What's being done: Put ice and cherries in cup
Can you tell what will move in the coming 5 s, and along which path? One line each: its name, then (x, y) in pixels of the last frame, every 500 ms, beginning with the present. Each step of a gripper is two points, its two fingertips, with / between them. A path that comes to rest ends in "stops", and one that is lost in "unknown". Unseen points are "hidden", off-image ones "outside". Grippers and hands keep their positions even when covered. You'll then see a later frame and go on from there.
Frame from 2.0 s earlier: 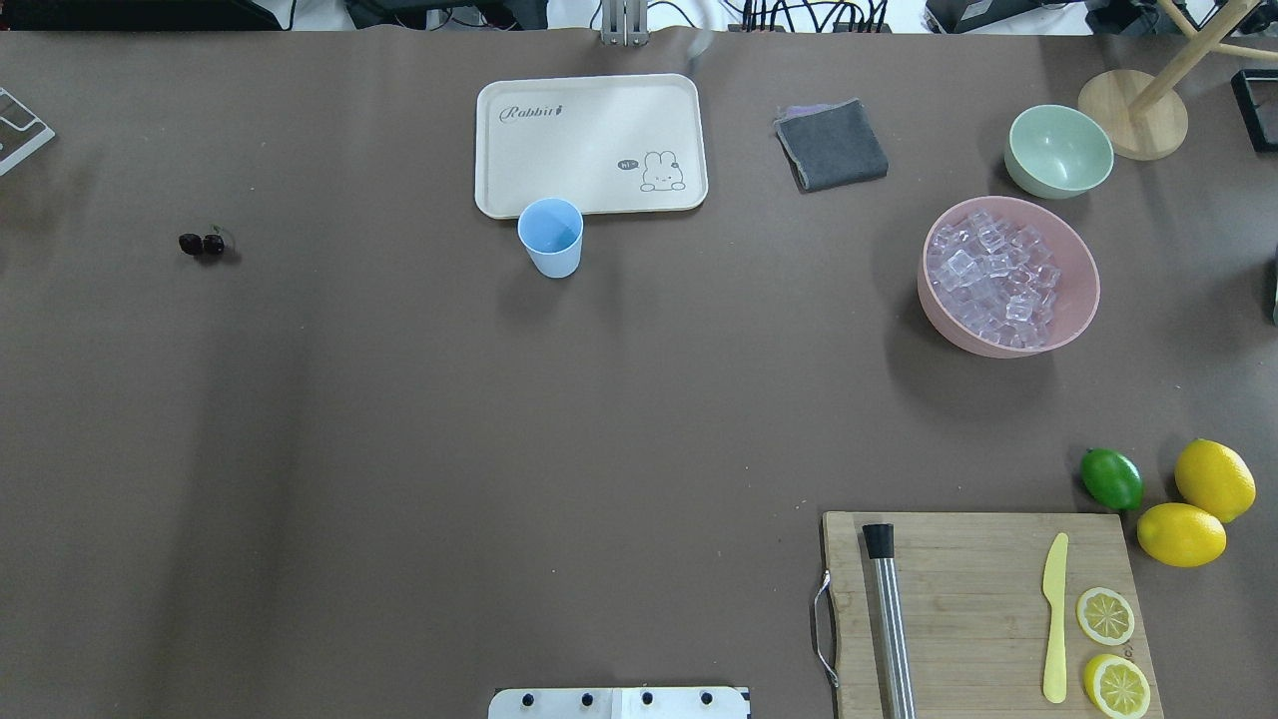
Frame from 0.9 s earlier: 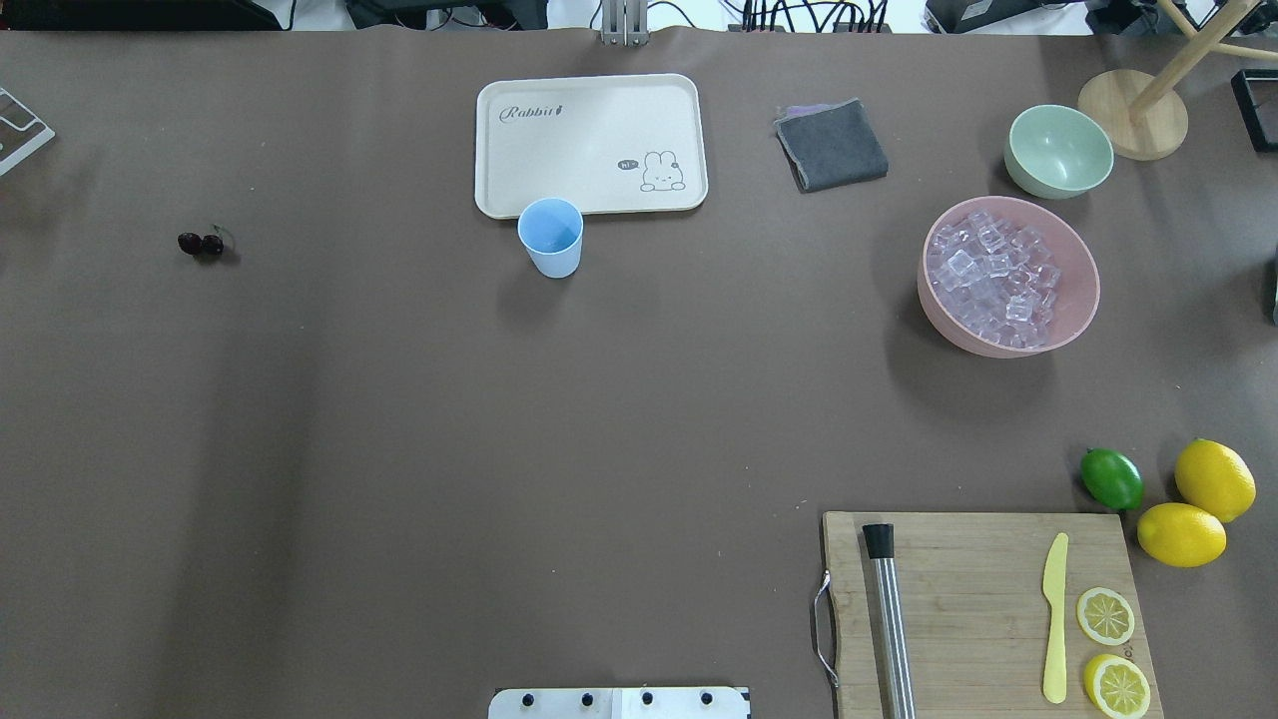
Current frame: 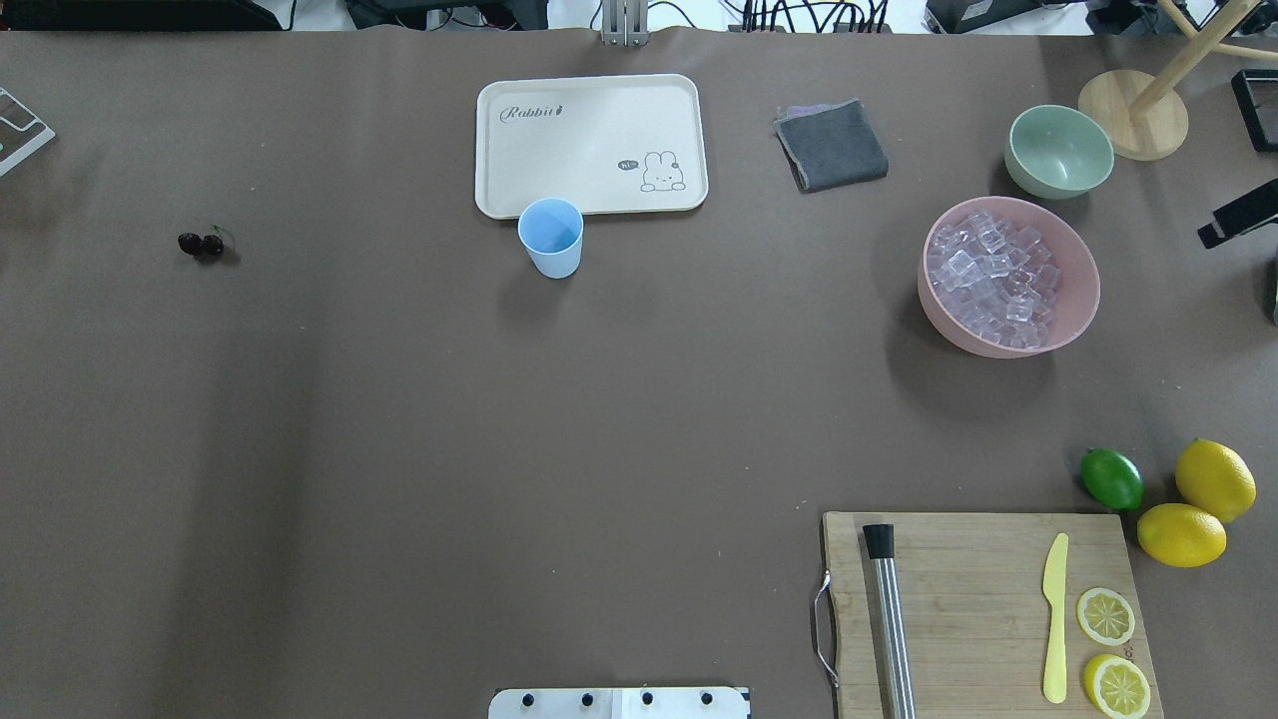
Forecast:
clear ice cube: (958, 266) (958, 266) (958, 266) (958, 266) (958, 267) (942, 259) (908, 239) (873, 218) hidden hidden hidden
robot's right gripper: (1208, 238)/outside (1052, 235)/(1124, 212) (973, 245)/(1045, 224) (960, 253)/(1028, 233) (947, 264)/(1007, 245) (952, 271)/(991, 258) (955, 264)/(973, 258) (888, 219)/(908, 217) (660, 194)/(682, 197) (565, 182)/(586, 188) (533, 195)/(553, 202)

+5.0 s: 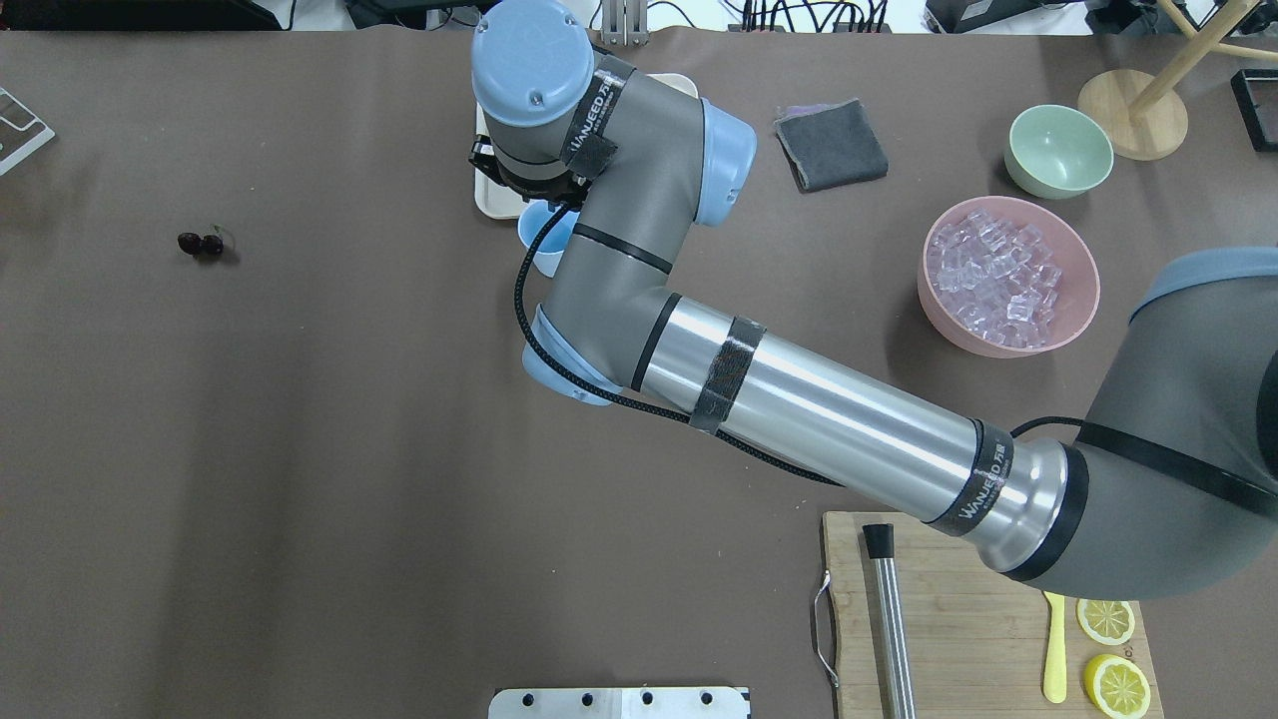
clear ice cube: (992, 302) (992, 302) (992, 302) hidden (992, 302) (992, 302) (989, 299) (896, 242) (664, 206) hidden hidden
robot's right gripper: (533, 195)/(553, 202) (529, 184)/(580, 199) (626, 208)/(700, 222) (848, 248)/(916, 245) (975, 312)/(1035, 296) (982, 320)/(1030, 302) (984, 300)/(1000, 294) (886, 243)/(904, 241) (641, 205)/(662, 209) (564, 218)/(583, 225) (545, 224)/(564, 232)

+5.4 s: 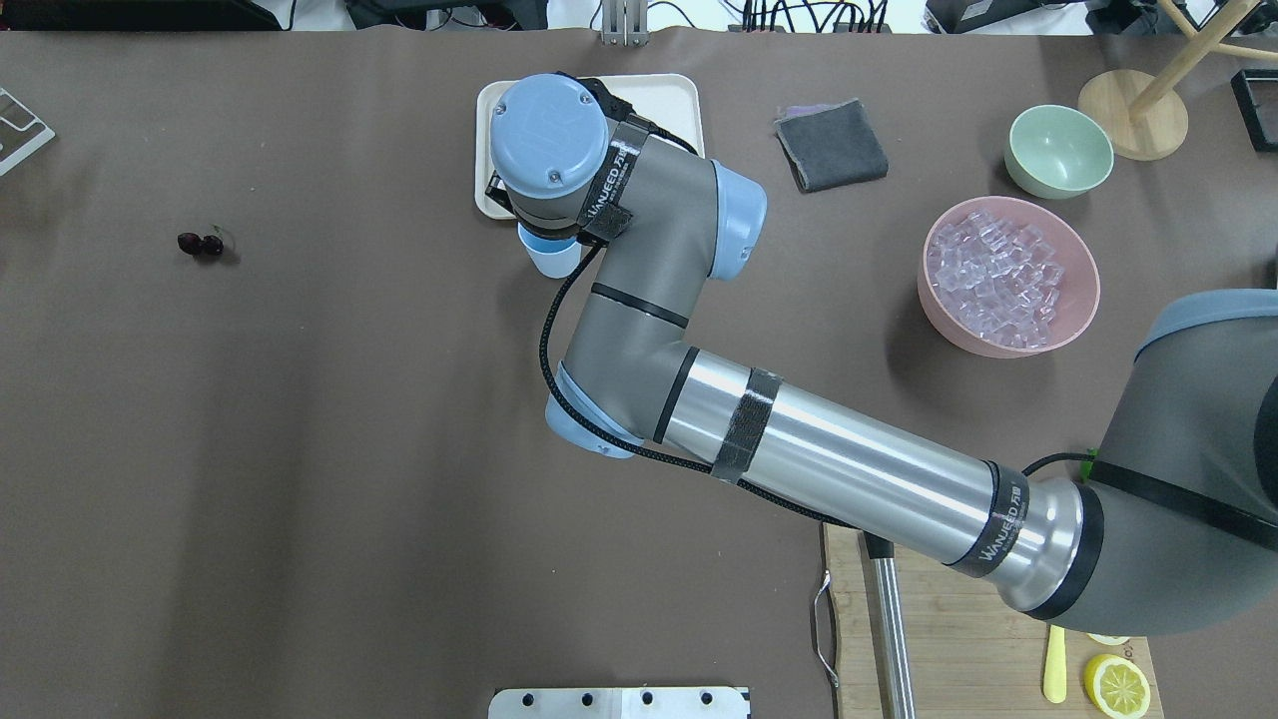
clear ice cube: (968, 248) (968, 248) (968, 248) (968, 248) (968, 248) (968, 248) (968, 248) (968, 248) (966, 249) (966, 248) (978, 219)
robot's right gripper: (551, 219)/(569, 227) (548, 218)/(565, 227) (539, 217)/(570, 232) (534, 217)/(594, 238) (693, 213)/(752, 219) (909, 202)/(964, 191) (980, 218)/(1033, 203) (987, 235)/(1038, 222) (966, 255)/(1013, 240) (976, 253)/(993, 246) (982, 216)/(999, 210)

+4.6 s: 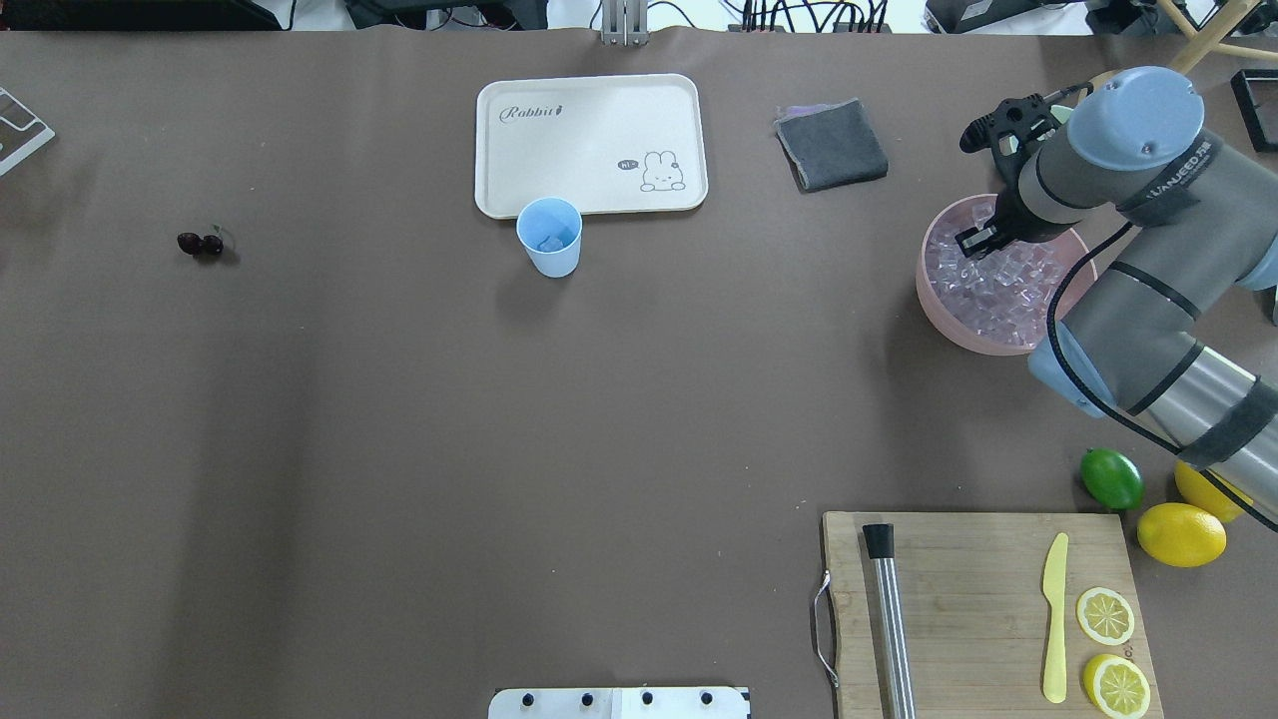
clear ice cube: (966, 248) (981, 213) (774, 215) (553, 220) hidden hidden (559, 236) stops
robot's left gripper: outside outside outside outside outside outside outside outside outside (36, 121)/(111, 119) (114, 162)/(187, 163)
robot's right gripper: (977, 250)/(994, 243) (975, 207)/(993, 201) (787, 202)/(808, 202) (555, 209)/(576, 214) (519, 199)/(540, 206) (516, 200)/(551, 211) (581, 221)/(657, 234) (850, 231)/(930, 231) (1108, 221)/(1188, 211) outside outside

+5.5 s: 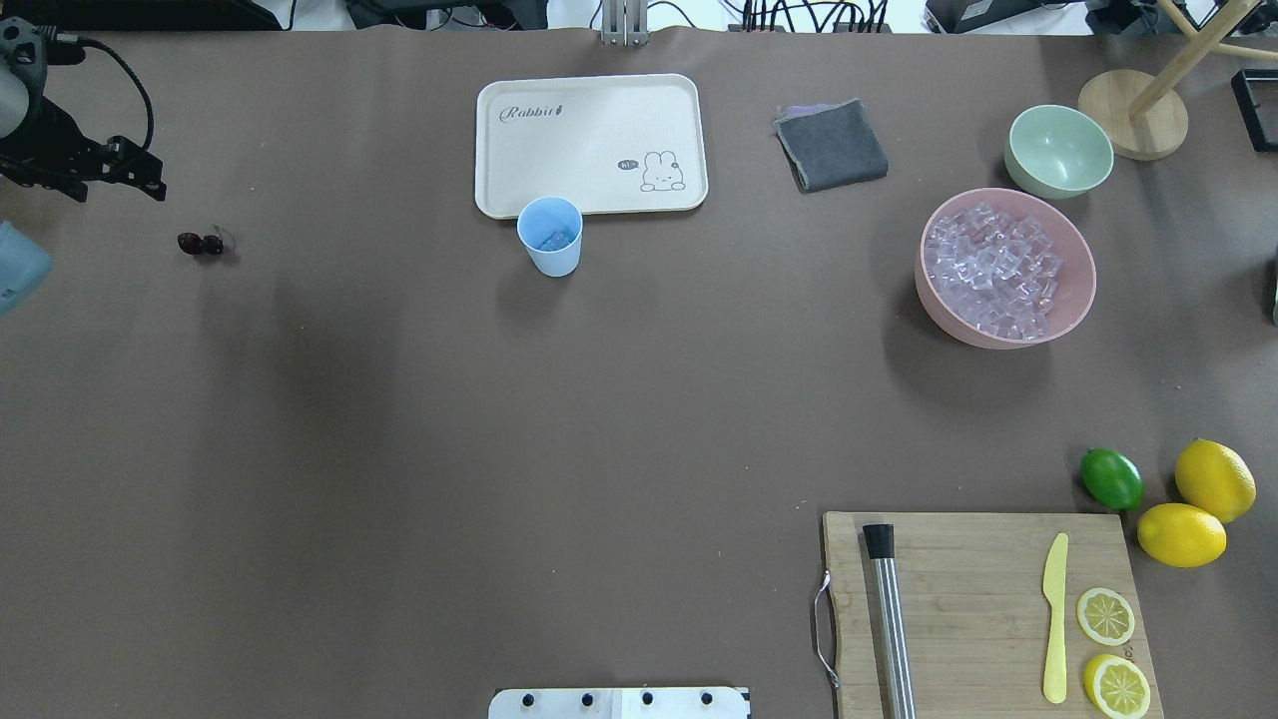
pair of dark cherries: (202, 244) (202, 244) (202, 244) (204, 244) (206, 244) (209, 237) (225, 189) (331, 167) (510, 205) (529, 216) (547, 226)
robot's left gripper: (87, 193)/(161, 193) (128, 219)/(198, 223) (154, 214)/(223, 223) (169, 213)/(238, 223) (177, 230)/(239, 239) (195, 235)/(226, 240) (213, 184)/(240, 186) (357, 164)/(383, 161) (514, 205)/(539, 199) (537, 217)/(562, 210) (507, 222)/(574, 203)

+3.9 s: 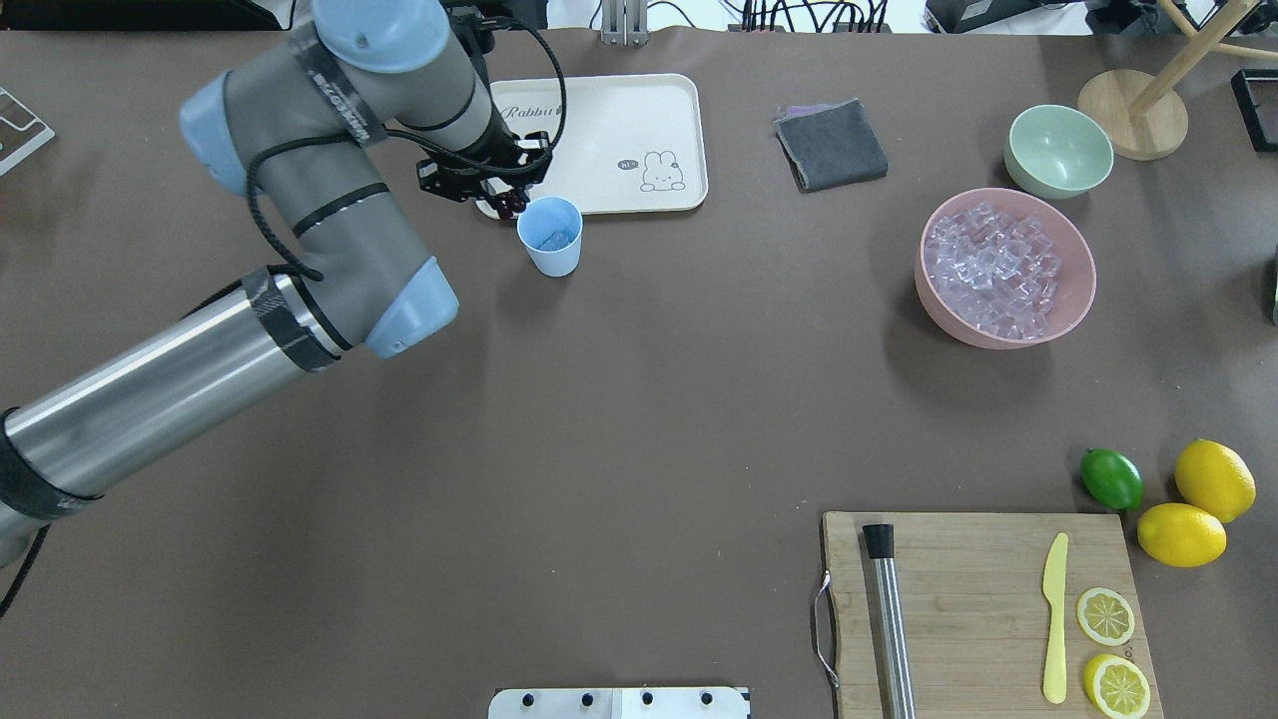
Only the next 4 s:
pair of dark cherries: (507, 204) (526, 214) (544, 224) (549, 242) stops
robot's left gripper: (497, 201)/(523, 195) (538, 217)/(563, 210) (513, 221)/(572, 205) (408, 207)/(483, 184) (69, 168)/(150, 152) outside outside outside outside

